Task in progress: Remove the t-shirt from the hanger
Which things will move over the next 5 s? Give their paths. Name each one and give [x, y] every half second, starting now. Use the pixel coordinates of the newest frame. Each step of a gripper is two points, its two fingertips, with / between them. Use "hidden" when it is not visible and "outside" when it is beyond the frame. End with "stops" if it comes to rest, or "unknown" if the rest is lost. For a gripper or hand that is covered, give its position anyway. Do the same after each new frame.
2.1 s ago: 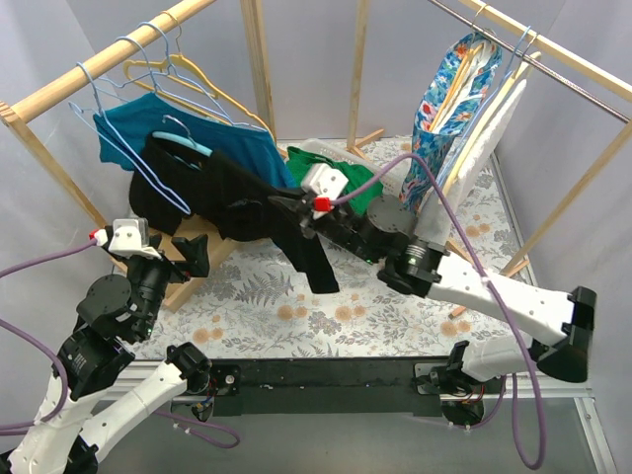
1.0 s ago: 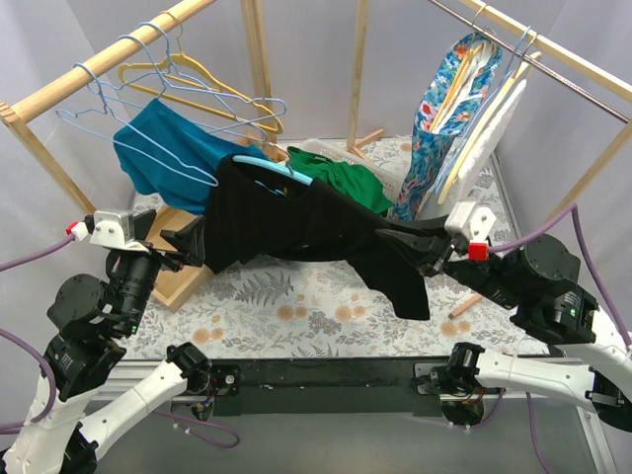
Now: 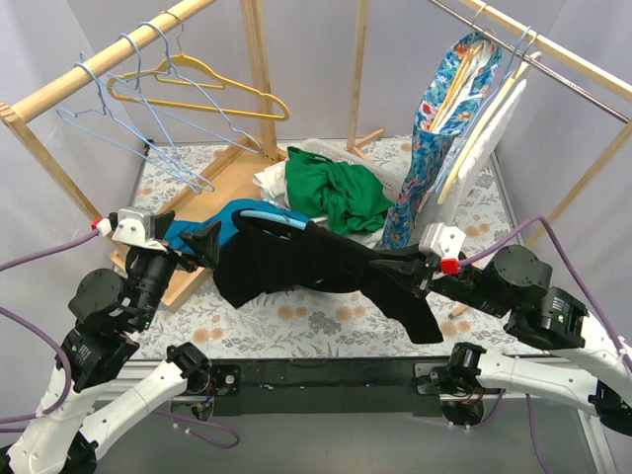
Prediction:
black t-shirt with daisy print: [318, 267] [304, 301] [297, 311] [299, 313] [299, 309] [299, 304] [298, 299] [297, 300] [296, 302] [283, 295] [249, 255]
light blue plastic hanger: [300, 237] [289, 311] [282, 321] [281, 314] [277, 306] [274, 300] [272, 293] [270, 294] [266, 297] [240, 296] [197, 264]
robot's left gripper: [175, 211]/[220, 219] [170, 215]/[215, 223] [171, 218]/[216, 224] [166, 226]/[210, 231] [221, 240]/[255, 267] [243, 245]/[270, 280] [232, 239]/[263, 269] [261, 259]/[278, 293] [270, 281]/[275, 294] [265, 290]/[268, 298] [204, 244]/[208, 246]
robot's right gripper: [369, 257]/[371, 254] [341, 306]/[341, 303] [337, 318]/[338, 315] [345, 321]/[346, 319] [341, 308]/[342, 306] [341, 305]/[342, 302] [347, 299]/[348, 297] [347, 302]/[348, 299] [349, 301]/[349, 298] [341, 294]/[343, 286] [334, 258]/[353, 236]

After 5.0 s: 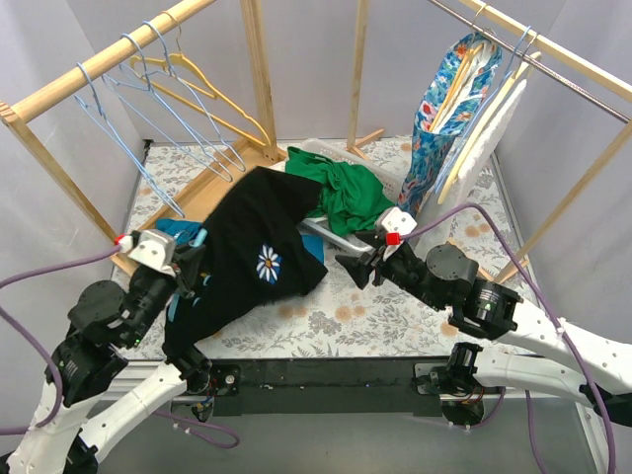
black t-shirt with daisy print: [247, 252] [204, 241] [198, 254] [211, 271] [225, 281] [219, 282] [210, 282] [205, 282] stops
light blue plastic hanger: [194, 262] [142, 261] [129, 280] [131, 290] [136, 296] [138, 292] [128, 295] [123, 295] [126, 293] [134, 291] [132, 287]
teal t-shirt: [242, 237] [242, 234] [242, 241] [241, 249] [240, 252] [242, 252] [267, 234] [304, 197] [314, 168] [306, 171] [301, 179]
robot's left gripper: [197, 242]/[202, 243] [128, 235]/[134, 238] [130, 260]/[135, 265] [144, 283]/[148, 289] [141, 281]/[145, 287] [141, 274]/[146, 279] [125, 281]/[130, 286] [119, 279]/[124, 283] [127, 275]/[132, 279] [140, 270]/[145, 274] [132, 262]/[137, 266]
robot's right gripper: [335, 255]/[354, 233] [309, 248]/[328, 231] [300, 234]/[320, 216] [251, 241]/[263, 219] [254, 278]/[268, 257] [270, 264]/[270, 264] [282, 229]/[282, 229] [311, 182]/[311, 182] [347, 137]/[347, 137] [333, 143]/[333, 143] [326, 174]/[334, 172]

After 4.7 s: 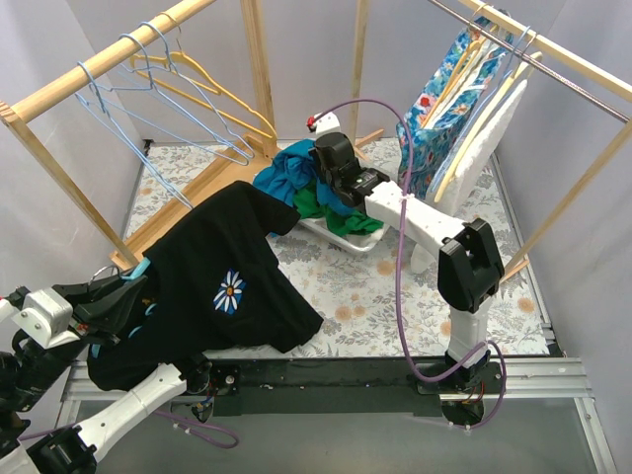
black t-shirt with daisy print: [204, 285] [201, 282] [197, 287] [195, 294] [193, 299] [193, 299] [195, 299] [197, 299] [206, 299] [222, 295] [232, 293]
light blue plastic hanger: [135, 289] [129, 285] [127, 287] [133, 288] [131, 294] [132, 294] [135, 293] [138, 293] [149, 289] [171, 284] [188, 283]
teal t-shirt: [302, 175] [300, 183] [300, 183] [306, 181] [301, 182] [298, 182] [298, 181] [297, 181] [313, 168] [337, 167] [345, 168]
robot's left gripper: [139, 269]/[144, 273] [127, 261]/[133, 264] [127, 267]/[132, 270] [132, 266]/[137, 269] [131, 272]/[136, 275] [132, 273]/[137, 275] [132, 273]/[138, 276] [137, 273]/[142, 276] [152, 271]/[157, 274] [176, 264]/[181, 267] [201, 256]/[205, 260]
robot's right gripper: [328, 163]/[328, 163] [319, 174]/[337, 168] [291, 184]/[311, 171] [268, 217]/[283, 202] [273, 205]/[285, 195] [290, 195]/[291, 194] [271, 207]/[288, 193] [274, 199]/[274, 199] [296, 178]/[296, 178] [332, 179]/[332, 179] [322, 194]/[331, 190]

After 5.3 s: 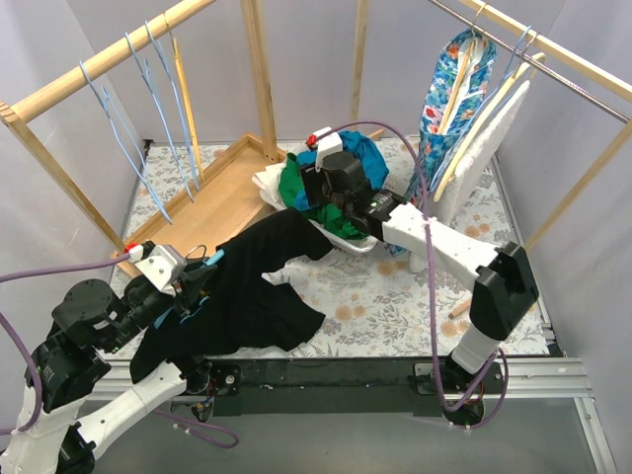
black t-shirt with daisy print: [237, 293] [242, 296] [255, 300] [255, 305] [255, 310] [257, 312] [270, 310] [292, 313] [296, 314] [294, 311] [290, 307]
light blue plastic hanger: [199, 282] [214, 282] [237, 285] [244, 289] [249, 294] [255, 293] [285, 282] [290, 283] [290, 281] [288, 279] [292, 274]
robot's left gripper: [212, 260]/[216, 264] [230, 262]/[233, 266] [252, 266]/[255, 271] [267, 274]/[269, 279] [271, 282]/[273, 287] [263, 272]/[269, 286] [251, 257]/[268, 287] [265, 276]/[266, 279] [267, 274]/[269, 278] [264, 272]/[266, 276] [262, 275]/[264, 280]
robot's right gripper: [307, 185]/[328, 176] [305, 191]/[326, 176] [306, 255]/[312, 225] [288, 290]/[284, 261] [277, 280]/[277, 278] [280, 273]/[280, 272] [291, 266]/[291, 265] [299, 265]/[299, 264] [287, 279]/[286, 261] [276, 275]/[277, 253] [274, 272]/[274, 270]

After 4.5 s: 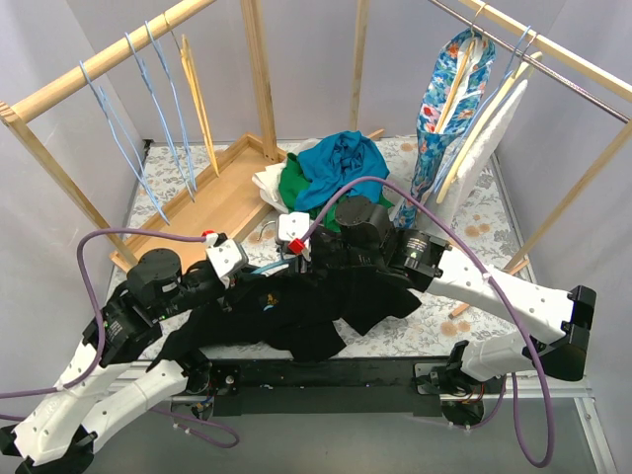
black t-shirt with daisy print: [294, 311] [290, 307] [295, 300] [337, 289] [343, 291] [345, 291] [352, 291] [356, 291] [361, 291] [365, 290] [361, 283]
light blue plastic hanger: [288, 278] [293, 274] [303, 267] [337, 255] [347, 259] [354, 261] [371, 264] [381, 263] [390, 261] [396, 258] [383, 247]
robot's left gripper: [264, 272]/[266, 275] [262, 276]/[264, 280] [222, 233]/[255, 261] [219, 243]/[251, 267] [232, 242]/[256, 256] [242, 239]/[243, 239] [248, 230]/[250, 230] [250, 229]/[252, 230] [254, 230]/[256, 231] [260, 230]/[262, 231] [266, 233]/[267, 234]
robot's right gripper: [275, 274]/[276, 251] [274, 272]/[274, 269] [299, 254]/[300, 250] [340, 241]/[341, 237] [344, 251]/[345, 247] [355, 248]/[356, 244] [380, 255]/[381, 251] [394, 251]/[396, 247] [403, 249]/[405, 245] [407, 245]/[409, 241] [400, 235]/[403, 231]

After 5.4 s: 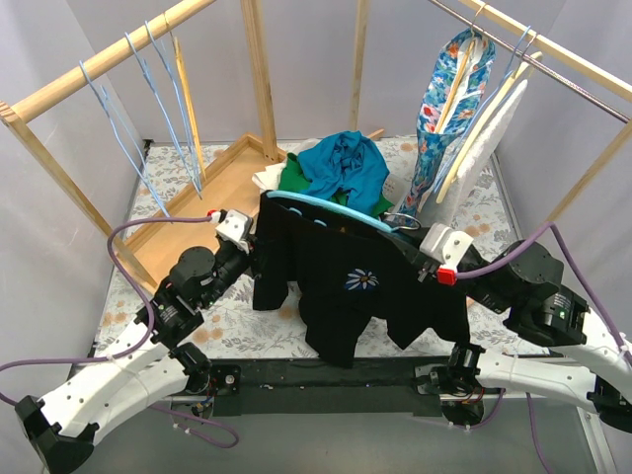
black t-shirt with daisy print: [357, 276] [347, 270] [348, 283] [347, 287] [354, 287] [356, 287] [357, 287] [355, 289] [339, 294] [341, 299] [342, 299]
light blue plastic hanger: [370, 237] [374, 237] [360, 252] [362, 256] [382, 259] [389, 257] [386, 254] [371, 246] [331, 251] [315, 260] [307, 281]
robot's left gripper: [268, 236]/[273, 239] [231, 224]/[261, 239] [243, 234]/[258, 246] [249, 229]/[250, 230] [259, 227]/[261, 228] [262, 228]/[263, 229] [267, 230]/[269, 230] [264, 231]/[266, 231] [223, 239]/[250, 245] [248, 239]/[272, 267] [275, 248]/[293, 282]
robot's right gripper: [382, 225]/[384, 221] [386, 225]/[389, 221] [369, 244]/[371, 240] [370, 250]/[371, 246] [392, 250]/[394, 246] [402, 247]/[404, 243] [400, 243]/[403, 239] [381, 233]/[383, 229] [332, 239]/[333, 235] [308, 250]/[309, 247] [304, 271]/[303, 267]

